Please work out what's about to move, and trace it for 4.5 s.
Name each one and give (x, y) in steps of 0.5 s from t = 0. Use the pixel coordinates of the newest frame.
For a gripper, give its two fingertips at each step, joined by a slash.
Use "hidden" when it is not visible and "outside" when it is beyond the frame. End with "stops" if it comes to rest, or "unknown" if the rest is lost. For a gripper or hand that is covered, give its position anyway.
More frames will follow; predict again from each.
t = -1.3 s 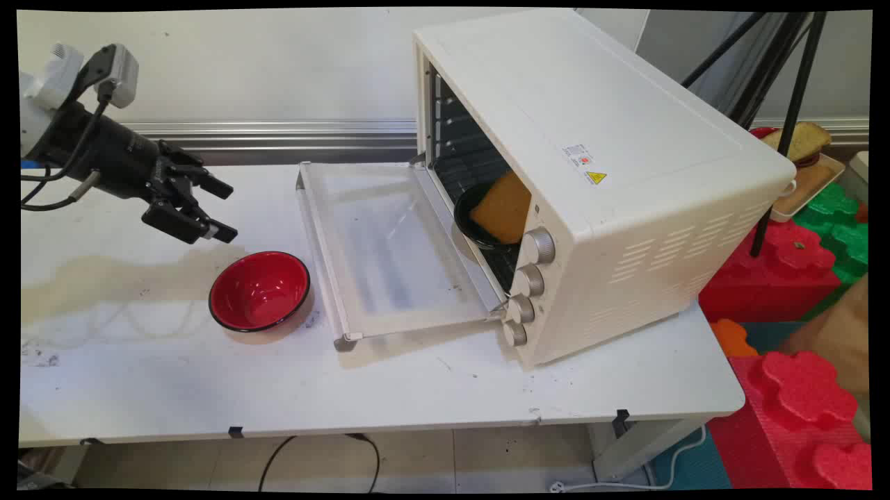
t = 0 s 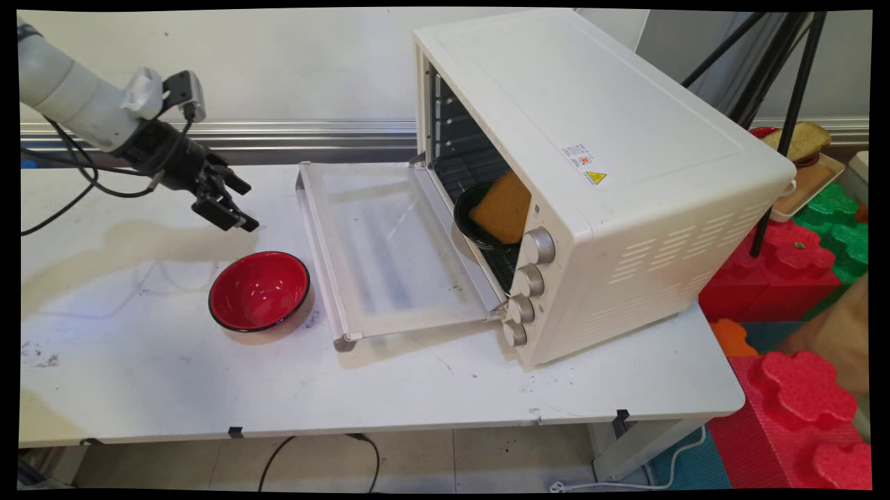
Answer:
glass oven door with handle: (388, 243) (388, 243) (388, 243) (388, 243) (388, 243) (389, 241) (390, 236) (394, 230) (402, 214) (414, 201)
black robot gripper: (256, 226)/(249, 190) (266, 230)/(260, 197) (280, 228)/(277, 212) (291, 229)/(289, 219) (300, 230)/(298, 224) (305, 229)/(304, 223) (307, 220)/(306, 214) (311, 205)/(310, 200) (320, 178)/(318, 172) (332, 147)/(330, 141)

